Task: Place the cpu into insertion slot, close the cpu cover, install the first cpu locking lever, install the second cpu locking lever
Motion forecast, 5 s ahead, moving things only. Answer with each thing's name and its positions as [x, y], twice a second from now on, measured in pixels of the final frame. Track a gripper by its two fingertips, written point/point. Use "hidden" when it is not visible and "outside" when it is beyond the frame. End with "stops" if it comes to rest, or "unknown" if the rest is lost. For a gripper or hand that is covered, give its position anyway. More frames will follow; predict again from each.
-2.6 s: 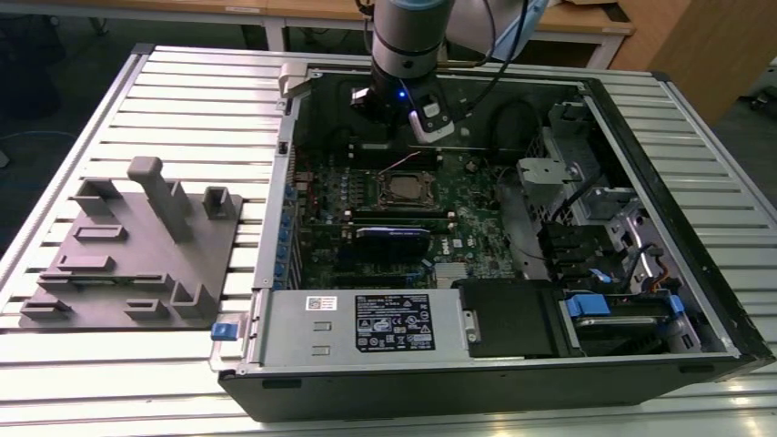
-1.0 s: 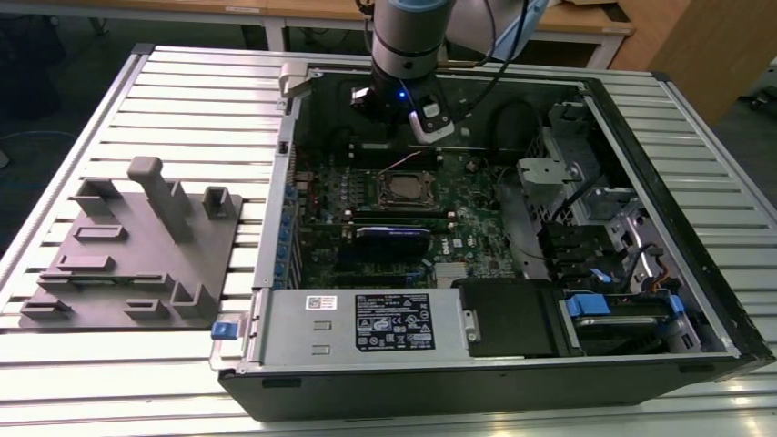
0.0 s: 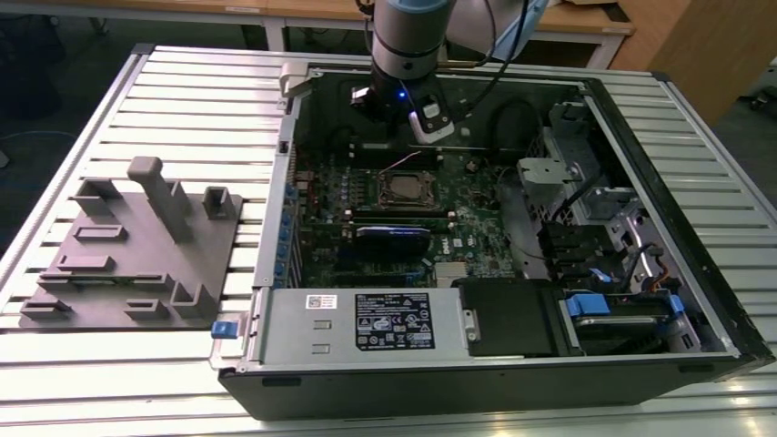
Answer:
gripper: [390, 139]/[389, 139] [390, 140]/[389, 140] [390, 142]/[390, 142] [390, 144]/[390, 144] [390, 147]/[390, 147] [391, 150]/[391, 150] [392, 154]/[392, 154] [392, 157]/[392, 157] [393, 162]/[392, 162] stops

